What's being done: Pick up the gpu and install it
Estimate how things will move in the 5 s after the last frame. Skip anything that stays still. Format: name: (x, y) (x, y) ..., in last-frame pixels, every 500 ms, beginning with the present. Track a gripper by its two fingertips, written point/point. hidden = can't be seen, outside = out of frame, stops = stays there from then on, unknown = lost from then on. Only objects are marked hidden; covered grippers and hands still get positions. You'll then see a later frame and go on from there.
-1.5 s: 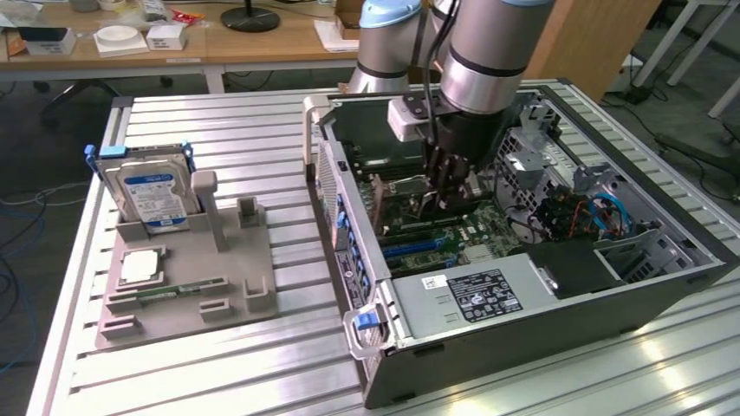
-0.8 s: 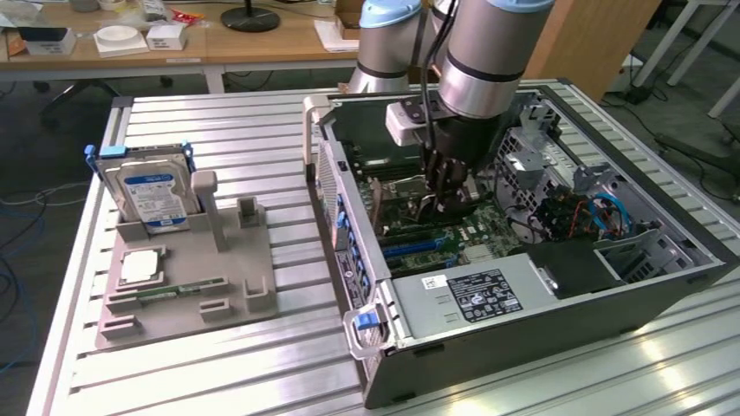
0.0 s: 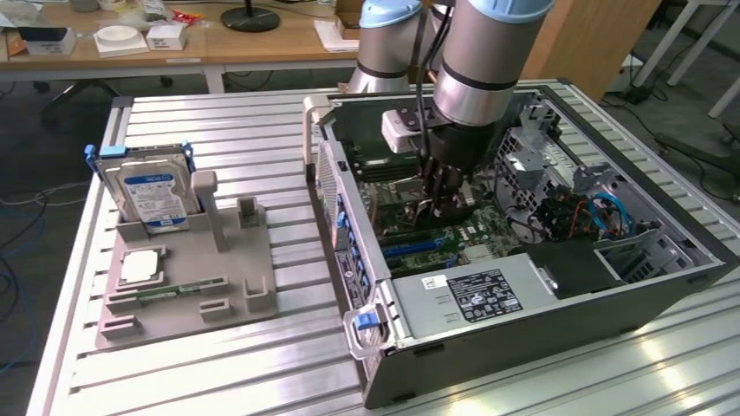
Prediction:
graphics card: (425, 214) (425, 215) (424, 217) (423, 219) (422, 221) (420, 223) (417, 225) (417, 227) stops
gripper: (429, 212)/(434, 221) (428, 214)/(433, 223) (427, 216)/(432, 226) (426, 218)/(431, 227) (425, 220)/(430, 229) (423, 223)/(428, 232) (420, 225)/(425, 234) (419, 226)/(424, 236) stops

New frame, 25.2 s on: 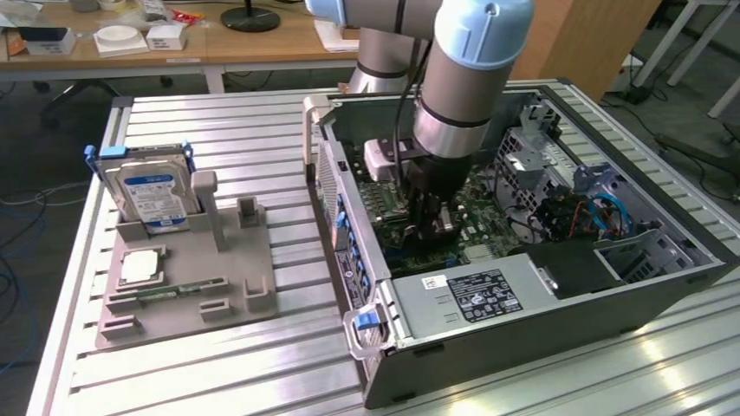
gripper: (414, 230)/(420, 243) (416, 222)/(422, 235) (419, 215)/(425, 229) (422, 210)/(427, 222) (425, 215)/(425, 215) (425, 215)/(425, 215) (423, 216)/(423, 216) (423, 216)/(423, 216) (423, 216)/(423, 216) (423, 216)/(423, 216) (416, 218)/(416, 218)

